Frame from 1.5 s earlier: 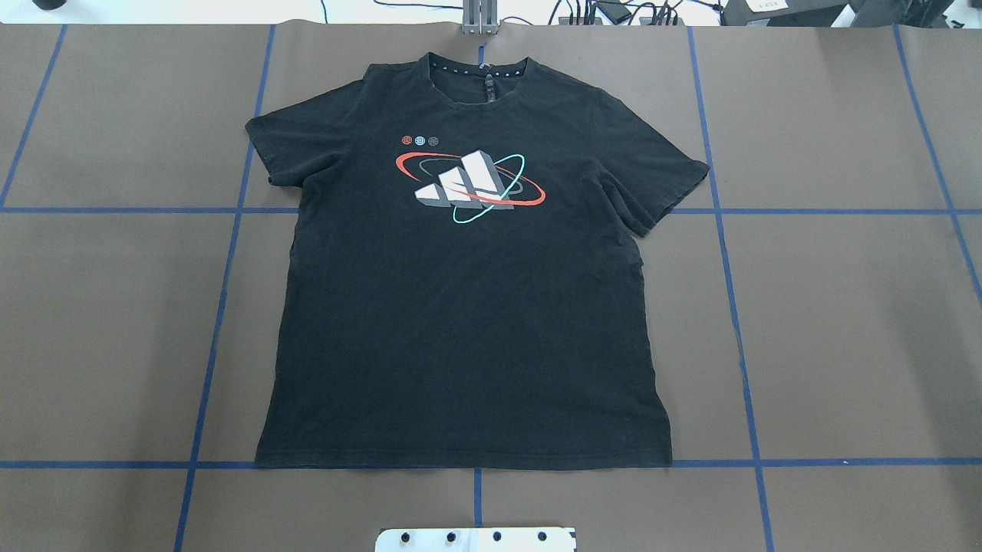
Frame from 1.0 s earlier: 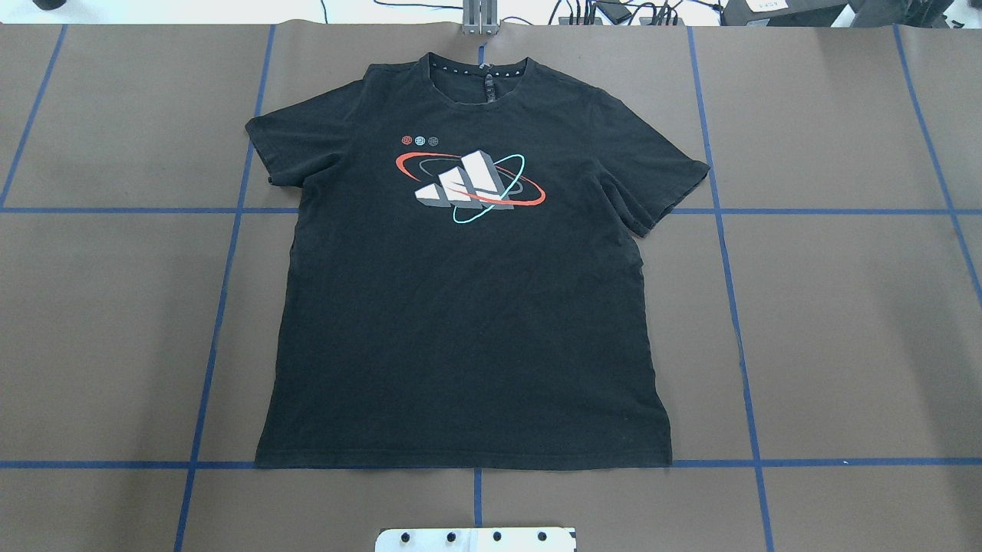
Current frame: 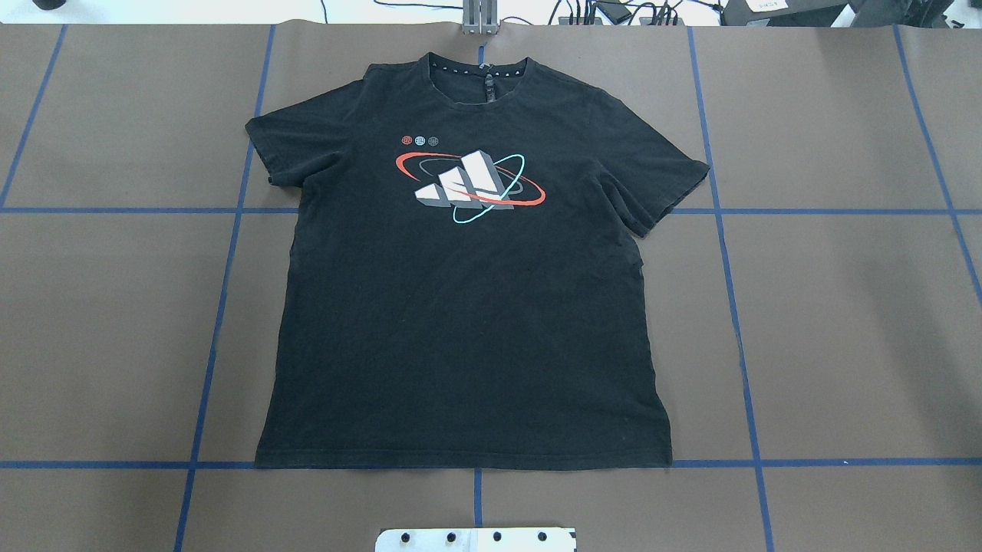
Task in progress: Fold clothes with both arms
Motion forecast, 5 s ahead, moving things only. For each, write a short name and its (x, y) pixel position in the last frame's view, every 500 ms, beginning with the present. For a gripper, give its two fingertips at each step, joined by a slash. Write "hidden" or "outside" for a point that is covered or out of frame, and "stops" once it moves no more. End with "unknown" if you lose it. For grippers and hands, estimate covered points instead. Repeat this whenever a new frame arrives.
robot's left gripper: outside outside outside (39, 41)/(83, 74) (55, 47)/(98, 80) stops
robot's right gripper: outside outside outside (834, 118)/(885, 114) (732, 144)/(780, 150) (691, 153)/(733, 159) (683, 162)/(709, 166) (694, 167)/(695, 167) (685, 147)/(685, 147) (629, 115)/(630, 115) (550, 103)/(551, 103)

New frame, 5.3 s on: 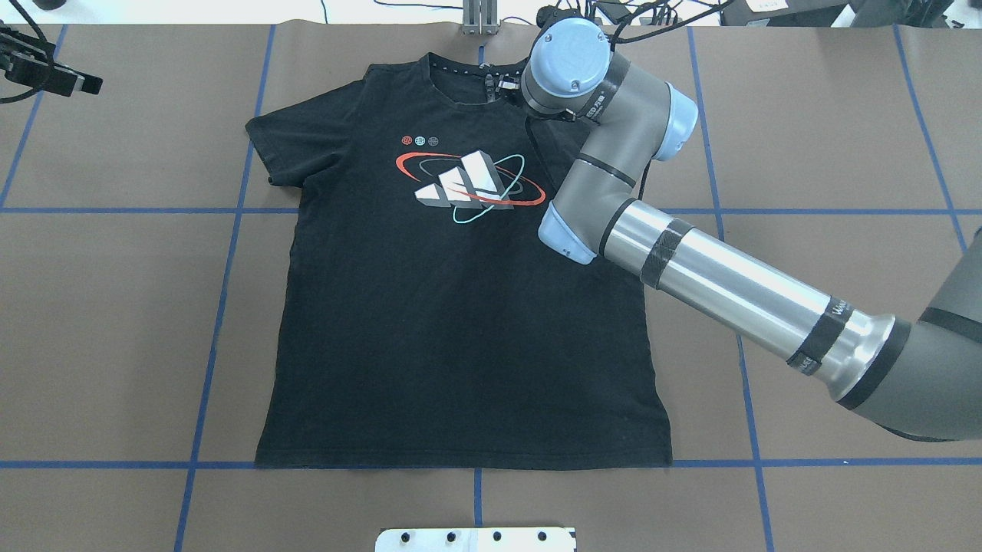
robot's left gripper: (56, 53)/(99, 85) (56, 52)/(99, 85) (105, 44)/(154, 67) (179, 56)/(229, 69) (221, 95)/(267, 99) (236, 110)/(273, 112) (245, 113)/(267, 114) (245, 116)/(266, 117) (254, 118)/(258, 118) (266, 111)/(266, 111) (312, 83)/(312, 83)
robot's right gripper: (528, 109)/(529, 110) (511, 129)/(512, 129) (491, 103)/(532, 118) (552, 90)/(605, 103) (690, 125)/(745, 129) (715, 133)/(769, 135) stops

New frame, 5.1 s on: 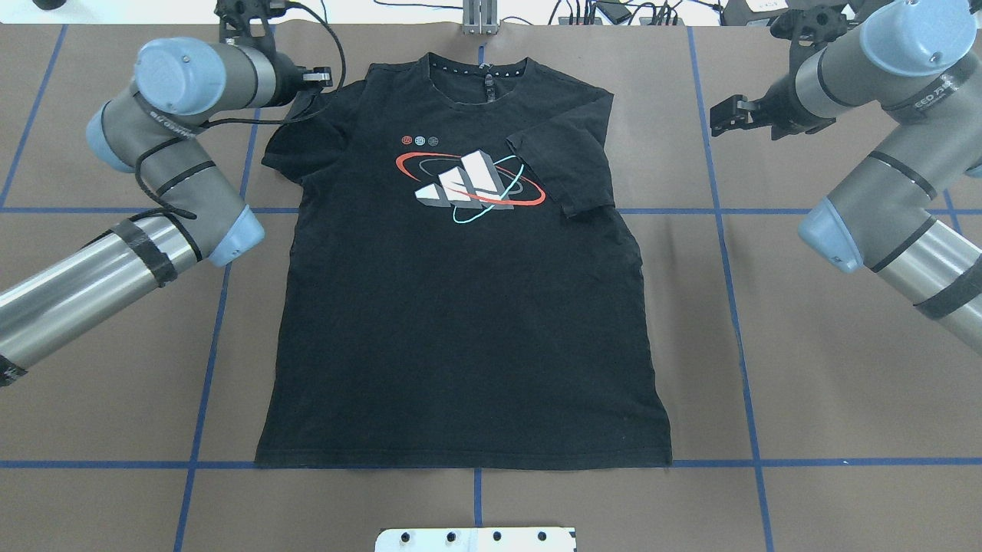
robot's left gripper: (321, 81)/(321, 81) (398, 108)/(398, 108) (430, 123)/(430, 123) (419, 119)/(434, 116) (373, 120)/(425, 116) (300, 176)/(351, 177) (243, 265)/(294, 271) (246, 366)/(297, 370) (257, 425)/(304, 429) (253, 436)/(288, 439) (255, 450)/(286, 454)
robot's right gripper: (714, 131)/(769, 134) (715, 132)/(769, 135) (715, 132)/(769, 135) (712, 130)/(767, 134) (692, 133)/(747, 142) (678, 207)/(735, 220) (682, 304)/(740, 317) (673, 358)/(733, 371) stops

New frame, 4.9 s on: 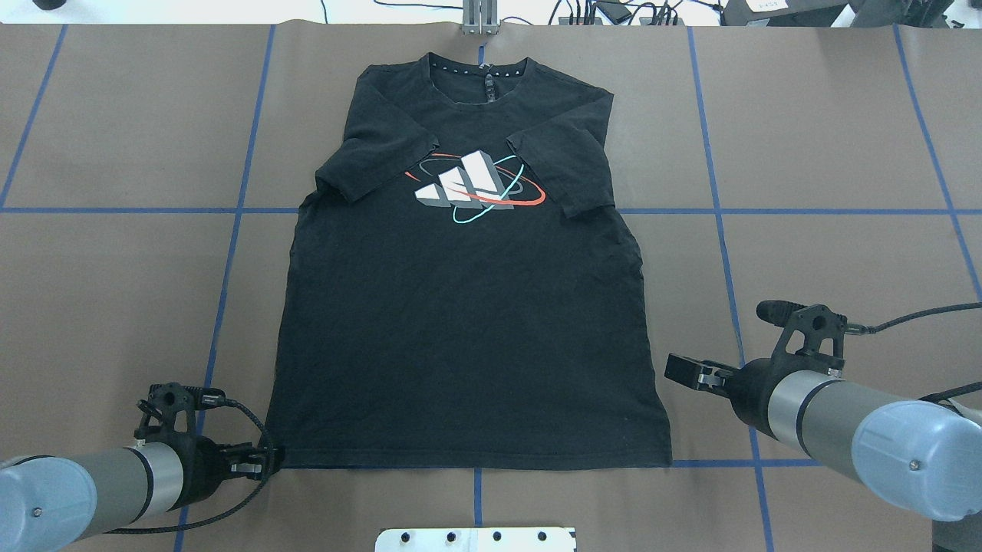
robot's left gripper: (254, 447)/(286, 451) (266, 464)/(287, 466) (277, 465)/(277, 465) (284, 464)/(284, 464) (286, 460)/(286, 460) (286, 454)/(286, 454) stops
robot's right gripper: (671, 361)/(731, 374) (671, 361)/(731, 373) (670, 365)/(730, 378) (660, 388)/(719, 402) (650, 427)/(706, 443) (653, 448)/(698, 461) (653, 461)/(684, 468) (657, 468)/(675, 472) (662, 467)/(672, 469) (663, 457)/(677, 460) (660, 453)/(672, 456)

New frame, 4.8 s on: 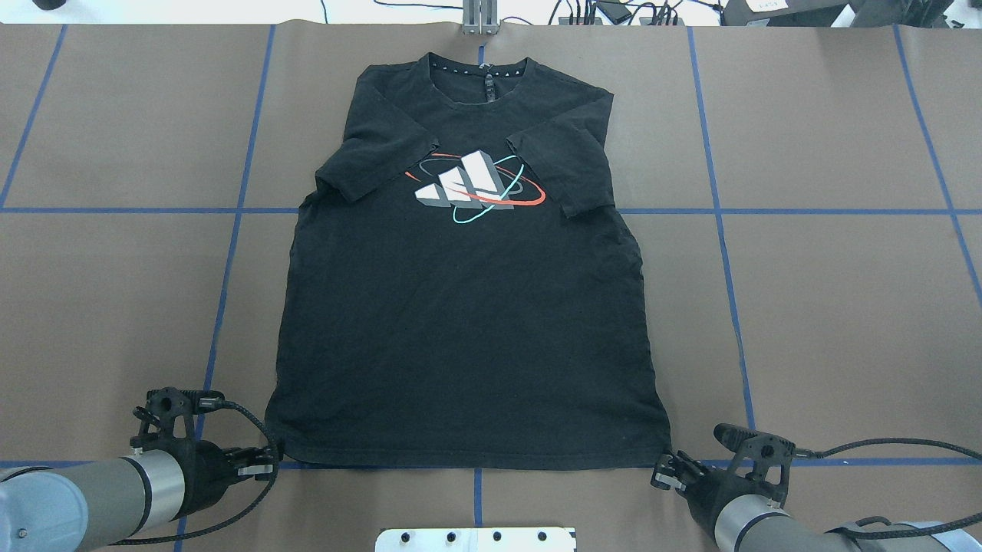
black printed T-shirt: (466, 278) (467, 278) (467, 278) (468, 278) (474, 309) (480, 341) (486, 372) (474, 309) (479, 282) (481, 270) (482, 261)
robot's left gripper: (283, 450)/(283, 450) (283, 450)/(283, 450) (285, 450)/(285, 450) (289, 469)/(289, 469) (260, 535)/(260, 535) outside (270, 452)/(271, 452) (277, 312)/(277, 312) (297, 209)/(298, 209) (304, 162)/(304, 162) (328, 147)/(328, 147)
robot's right gripper: (663, 453)/(676, 456) (655, 453)/(668, 455) (657, 446)/(659, 446) (667, 439)/(669, 440) (702, 503)/(704, 504) outside (710, 483)/(712, 483) (693, 379)/(696, 380) (664, 280)/(666, 281) (657, 192)/(659, 193) (632, 133)/(633, 134)

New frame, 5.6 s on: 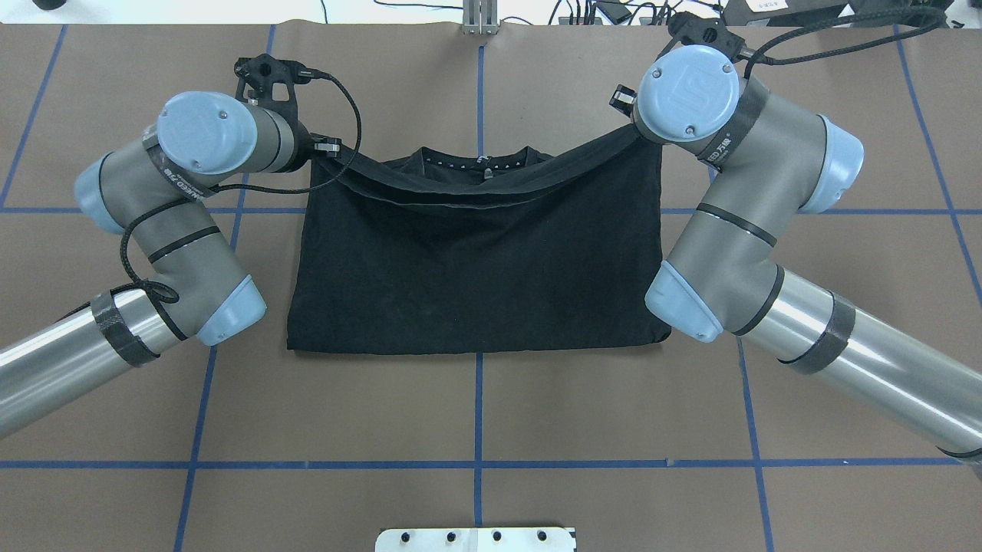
black printed T-shirt: (482, 251) (482, 249) (482, 251) (482, 251) (482, 251) (482, 251) (482, 251) (482, 251) (482, 251) (445, 249) (400, 246)
robot's left gripper: (319, 148)/(319, 148) (316, 146)/(316, 146) (308, 126)/(325, 129) (260, 148)/(311, 164) (269, 237)/(318, 247) (280, 309)/(327, 320) (286, 323)/(329, 333) (293, 325)/(326, 332) (312, 337)/(324, 340) (313, 340)/(313, 340) (234, 265)/(235, 266)
robot's right gripper: (650, 122)/(651, 123) (656, 123)/(658, 123) (649, 115)/(669, 123) (642, 107)/(700, 122) (657, 131)/(718, 146) (657, 135)/(718, 150) (656, 135)/(718, 150) (656, 135)/(718, 150) (656, 136)/(717, 151) (647, 141)/(708, 156) (632, 150)/(692, 164)

